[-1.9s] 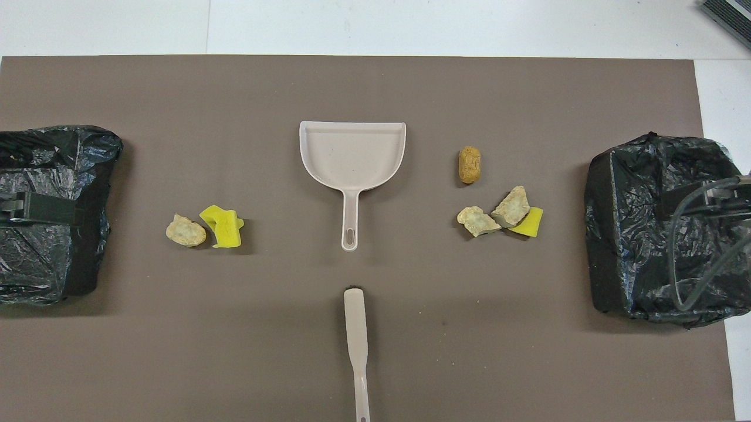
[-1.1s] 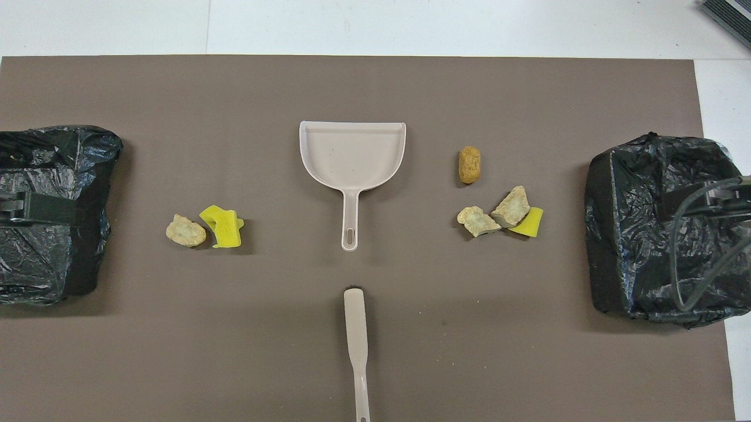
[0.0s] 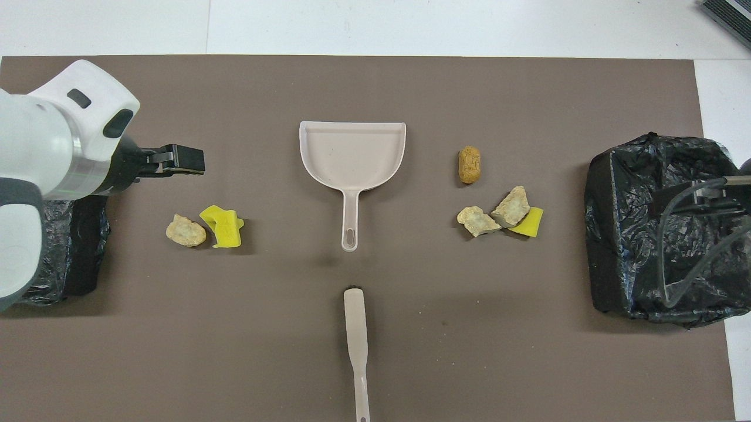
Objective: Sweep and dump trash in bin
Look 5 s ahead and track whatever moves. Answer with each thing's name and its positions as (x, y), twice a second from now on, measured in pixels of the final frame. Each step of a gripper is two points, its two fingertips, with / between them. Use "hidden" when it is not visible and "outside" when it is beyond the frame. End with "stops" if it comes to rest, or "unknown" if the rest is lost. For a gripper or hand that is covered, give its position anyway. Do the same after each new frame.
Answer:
beige dustpan: (352, 168) (352, 168) (352, 168) (352, 168) (352, 168) (352, 168) (351, 168) (347, 168) (361, 154) (396, 135) (431, 152)
beige hand brush: (358, 358) (358, 358) (358, 358) (358, 358) (358, 358) (358, 358) (358, 358) (357, 360) (336, 364) (261, 336) (170, 290)
robot's left gripper: (197, 164)/(138, 172) (239, 183)/(181, 191) (287, 270)/(230, 275) (336, 334)/(282, 337) (375, 371)/(327, 374) (385, 386)/(340, 387) (383, 394)/(346, 396) (370, 395)/(357, 395) (347, 405)/(334, 405) (277, 380)/(262, 382) (184, 326)/(169, 330)
robot's right gripper: (722, 209)/(655, 209) (669, 185)/(608, 187) (564, 173)/(510, 174) (465, 186)/(418, 188) (407, 198)/(361, 201) (379, 208)/(338, 211) (368, 213)/(337, 217) (364, 216)/(348, 219) (375, 206)/(360, 208) (429, 179)/(412, 184) (478, 193)/(464, 201)

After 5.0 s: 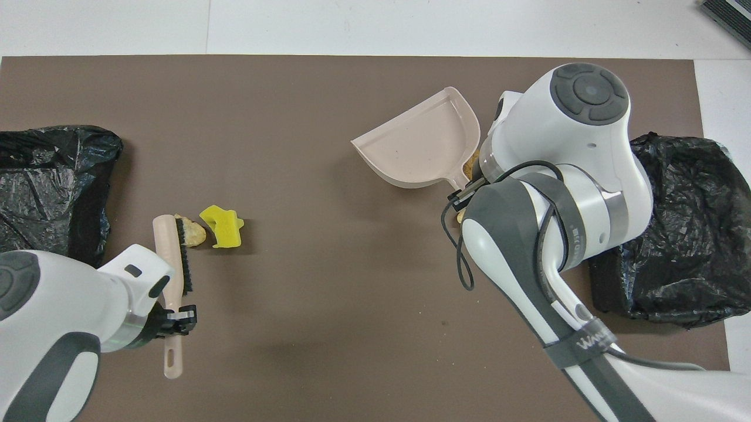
beige dustpan: (431, 151) (427, 187) (424, 221) (423, 242) (414, 247) (400, 247) (385, 242) (384, 236) (413, 228) (473, 217) (558, 212)
beige hand brush: (171, 291) (130, 273) (135, 264) (191, 261) (248, 256) (290, 262) (315, 268) (323, 273) (305, 282) (311, 301) (336, 326)
oval beige lump: (185, 231) (185, 231) (185, 231) (219, 227) (273, 223) (312, 226) (339, 229) (360, 228) (390, 222) (448, 210) (532, 205)
large yellow sponge scrap: (223, 226) (223, 226) (223, 226) (251, 223) (299, 223) (338, 221) (362, 217) (382, 209) (415, 200) (473, 187) (556, 178)
robot's left gripper: (186, 327)/(171, 331) (125, 299)/(110, 301) (139, 295)/(126, 297) (196, 293)/(183, 295) (260, 284)/(248, 286) (303, 290)/(291, 292) (331, 299)/(319, 300) (338, 307)/(326, 308) (308, 315)/(293, 317) (323, 333)/(310, 336) (349, 359)/(336, 360)
robot's right gripper: (478, 192)/(464, 201) (492, 215)/(482, 227) (492, 230)/(488, 245) (498, 231)/(499, 247) (479, 232)/(480, 248) (464, 230)/(466, 245) (440, 231)/(441, 246) (440, 230)/(440, 245) (484, 217)/(484, 233) (551, 200)/(553, 216) (640, 186)/(644, 203)

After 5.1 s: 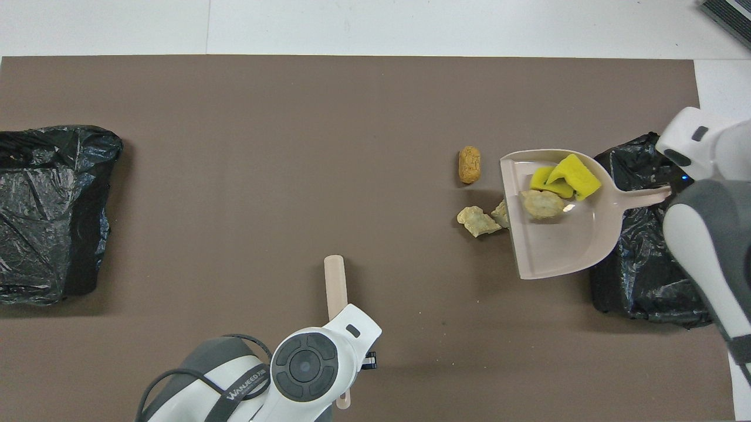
beige dustpan: (569, 211) (667, 211) (729, 211) (750, 209) (750, 215) (750, 214) (750, 225) (740, 236) (689, 235) (651, 210) (611, 188)
oval beige lump: (542, 204) (640, 203) (700, 206) (724, 210) (688, 208) (682, 210) (686, 215) (686, 215) hidden hidden (686, 215)
large yellow sponge scrap: (567, 177) (668, 179) (728, 178) (750, 179) (750, 187) (722, 181) (693, 171) stops
robot's left gripper: (349, 360)/(337, 361) (350, 357)/(338, 359) (352, 359)/(332, 361) (347, 339)/(302, 348) (291, 291)/(248, 304) (214, 276)/(168, 282) (149, 251)/(95, 252) (116, 220)/(56, 219) (109, 197)/(47, 197) stops
robot's right gripper: (654, 186)/(658, 203) outside outside outside outside outside outside outside outside (749, 256)/(736, 273) (667, 257)/(649, 265)

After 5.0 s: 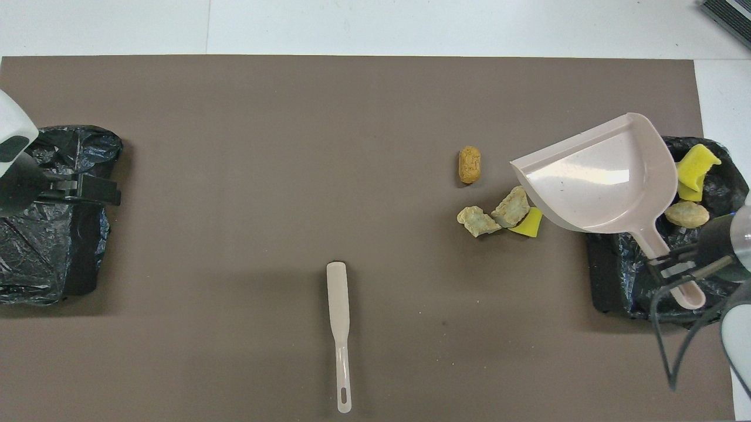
beige dustpan: (613, 188) (523, 191) (434, 186) (383, 174) (366, 168) stops
robot's left gripper: (112, 195)/(50, 196) (113, 195)/(51, 196) (113, 195)/(51, 196) (114, 195)/(51, 196) (114, 195)/(52, 196) (115, 190)/(53, 192) (157, 153)/(98, 162) (239, 150)/(186, 161) (326, 155)/(277, 167) (375, 189)/(330, 195) (385, 222)/(344, 226)
robot's right gripper: (670, 257)/(652, 265) (552, 257)/(533, 259) (447, 243)/(430, 244) (394, 226)/(378, 226) (375, 217)/(360, 217) (387, 218)/(343, 214) (378, 263)/(331, 258) (371, 341)/(325, 339) (380, 373)/(334, 373) (369, 362)/(332, 362) (355, 358)/(343, 359)

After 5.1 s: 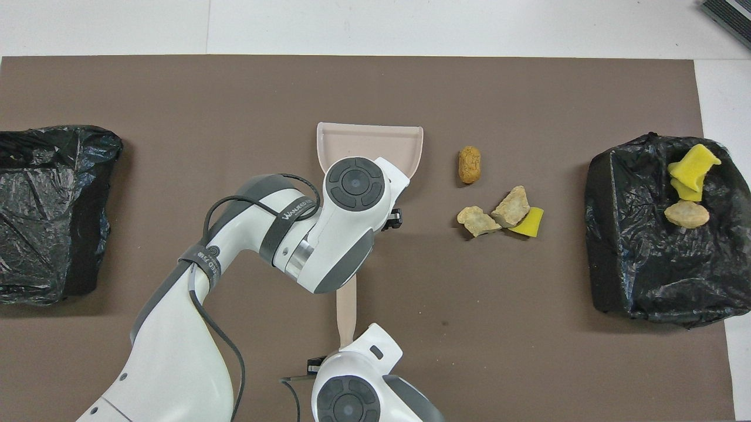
beige dustpan: (370, 170) (349, 168) (331, 163) (283, 169) (280, 174) (301, 218) (326, 232) (347, 232) (356, 232) (353, 229) (351, 226)
beige hand brush: (346, 332) (381, 326) (437, 314) (507, 275) (566, 240) (565, 245) (529, 241) (468, 235) (414, 233) (434, 223) (499, 197)
rough pale lump: (478, 222) (478, 222) (478, 222) (478, 222) (478, 222) (478, 222) (460, 225) (410, 233) (378, 239) (369, 235) (368, 231)
angular beige lump: (510, 207) (510, 207) (510, 207) (510, 207) (510, 207) (510, 207) (490, 206) (432, 202) (379, 197) (356, 192) (351, 189)
small yellow sponge scrap: (528, 223) (528, 223) (528, 223) (528, 223) (528, 223) (528, 223) (506, 221) (448, 216) (394, 213) (372, 208) (370, 204)
brown oblong nugget: (469, 164) (469, 164) (469, 164) (469, 164) (469, 164) (469, 164) (466, 163) (456, 159) stops
robot's left gripper: (381, 223)/(344, 227) (362, 221)/(347, 221) (314, 209)/(298, 204) (245, 209)/(231, 198) (220, 207)/(211, 192) (231, 236)/(227, 220) (261, 253)/(258, 237) (292, 258)/(288, 243) stops
robot's right gripper: (355, 358)/(343, 358) (385, 358)/(372, 356) (442, 344)/(429, 340) (510, 302)/(496, 298) (574, 268)/(561, 265) (573, 271)/(560, 270) (543, 265)/(531, 265) (486, 258)/(474, 259) (408, 262)/(396, 261) (436, 253)/(424, 252) (516, 225)/(503, 227)

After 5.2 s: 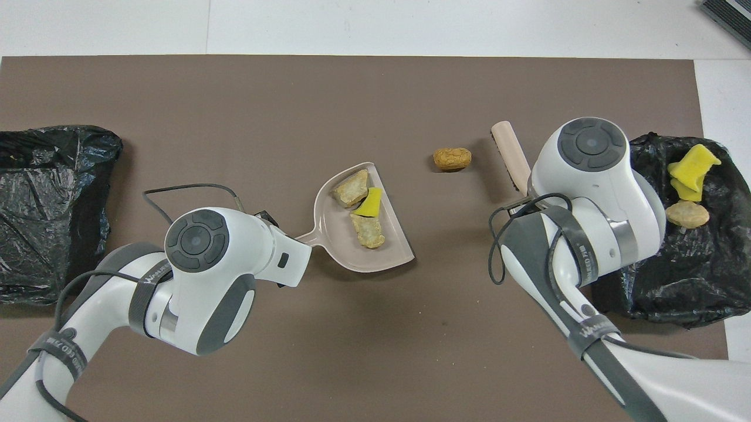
beige dustpan: (350, 225) (347, 222) (343, 217) (329, 206) (307, 190) (284, 176) (244, 156) (173, 155) (76, 161) (2, 177) (0, 193)
beige hand brush: (526, 184) (476, 192) (427, 211) (434, 227) (467, 240) (435, 269) (382, 307) (359, 324) (353, 330) stops
rough pale lump: (367, 231) (366, 226) (361, 229) (346, 230) (326, 217) (306, 202) (273, 182) (204, 185) (107, 192) (20, 209) hidden
angular beige lump: (350, 189) (346, 185) (337, 188) (318, 191) (295, 179) (271, 164) (232, 145) (163, 143) (83, 145) hidden hidden
small yellow sponge scrap: (370, 203) (366, 198) (355, 203) (332, 205) (311, 193) (289, 178) (252, 158) (183, 159) (86, 165) (2, 177) hidden
brown oblong nugget: (452, 158) (426, 165) (375, 179) (349, 183) (336, 174) (313, 158) (278, 136) (213, 136) (118, 141) (33, 154) hidden
robot's left gripper: (289, 254)/(283, 240) (290, 254)/(283, 240) (287, 252)/(280, 239) (281, 245)/(272, 232) (253, 228)/(242, 215) (235, 219)/(224, 206) (195, 201)/(182, 189) (101, 205)/(88, 191) outside outside outside
robot's right gripper: (544, 208)/(531, 213) (495, 213)/(484, 218) (439, 234)/(429, 241) (451, 259)/(440, 266) (506, 258)/(494, 264) (446, 297)/(433, 301) (393, 339)/(380, 341) (365, 352)/(352, 352) (383, 343)/(343, 343) (429, 309)/(377, 312) (538, 227)/(483, 246)

